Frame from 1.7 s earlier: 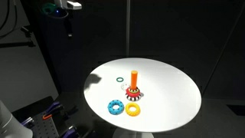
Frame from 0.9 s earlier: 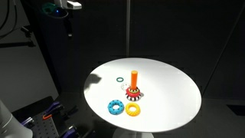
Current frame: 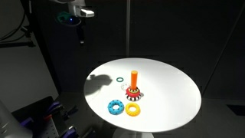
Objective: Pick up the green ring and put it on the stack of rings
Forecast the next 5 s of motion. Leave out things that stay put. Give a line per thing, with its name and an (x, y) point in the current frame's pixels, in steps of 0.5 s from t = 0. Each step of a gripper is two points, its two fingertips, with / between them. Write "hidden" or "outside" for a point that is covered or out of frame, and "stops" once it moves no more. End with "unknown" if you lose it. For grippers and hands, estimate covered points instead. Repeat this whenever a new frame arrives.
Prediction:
gripper: (82, 47)/(81, 42) (95, 54)/(93, 49) (98, 57)/(95, 52) (101, 57)/(98, 51) (108, 61)/(105, 56) (114, 69)/(111, 63) (119, 72)/(115, 66) (119, 72)/(115, 67) (120, 77)/(116, 71) (121, 81)/(117, 75) (121, 82)/(117, 76)

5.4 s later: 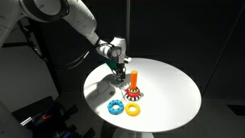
green ring: (120, 80) (120, 80) (121, 77) (122, 75) (123, 72) (124, 68) (123, 67) (125, 66) (128, 65) (131, 67) (134, 70)
gripper: (122, 82)/(118, 76) (123, 82)/(119, 77) (123, 83)/(119, 78) (123, 81)/(120, 77) (126, 75)/(123, 71) (127, 71)/(124, 67) (126, 70)/(123, 66) (128, 69)/(125, 65) (130, 68)/(128, 63) (133, 70)/(132, 65) (136, 74)/(134, 68)

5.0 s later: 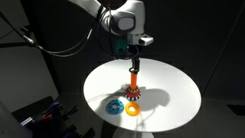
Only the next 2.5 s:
green ring: (134, 70) (133, 73) (133, 80) (133, 87) stops
gripper: (136, 74)/(134, 68) (136, 77)/(134, 71) (135, 77)/(133, 69) (133, 74)/(131, 66) (125, 70)/(124, 64) (118, 70)/(116, 64)

